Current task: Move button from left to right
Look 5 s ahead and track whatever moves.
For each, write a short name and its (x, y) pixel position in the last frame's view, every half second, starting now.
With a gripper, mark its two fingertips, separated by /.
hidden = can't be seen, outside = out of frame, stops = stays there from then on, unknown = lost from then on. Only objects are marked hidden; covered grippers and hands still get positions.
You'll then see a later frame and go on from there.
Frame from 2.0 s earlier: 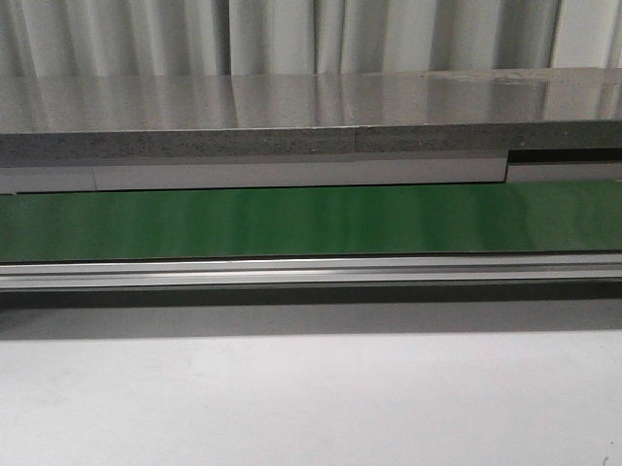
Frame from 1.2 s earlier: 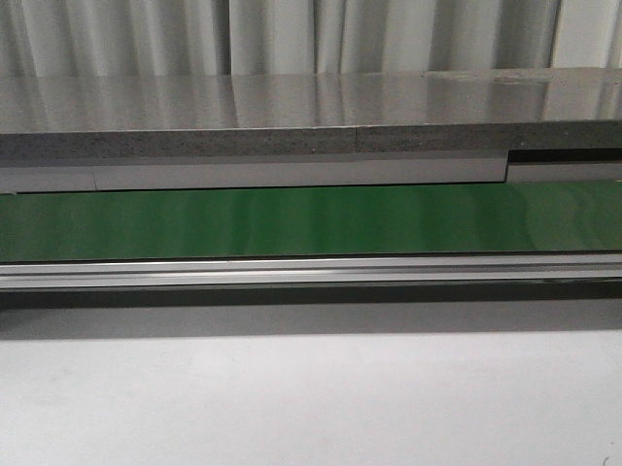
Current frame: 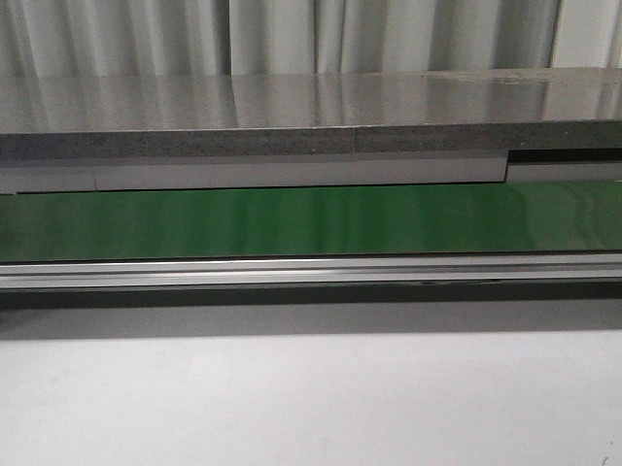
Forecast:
black push button with yellow cap: hidden hidden hidden (3, 211) (28, 215) (69, 215) (112, 214) (157, 213) (204, 212) (250, 211) (298, 210)

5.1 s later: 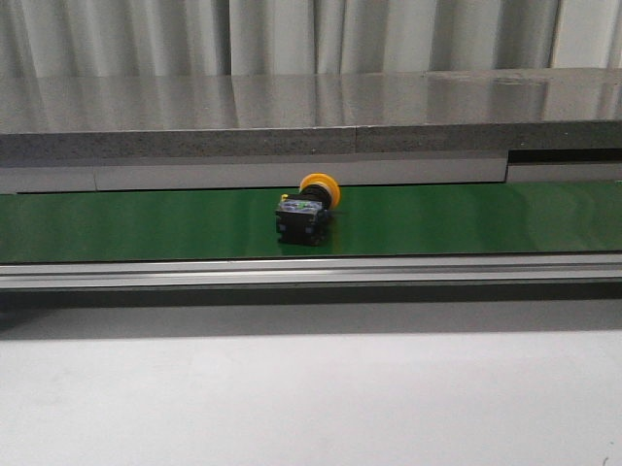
black push button with yellow cap: (307, 210) (353, 209) (399, 208) (445, 207) (495, 205) (514, 205) (520, 204) hidden hidden hidden hidden
robot's right gripper: outside outside outside (542, 137)/(602, 151) (470, 172)/(524, 180) (472, 218)/(524, 221) (491, 211)/(532, 212) outside outside outside outside

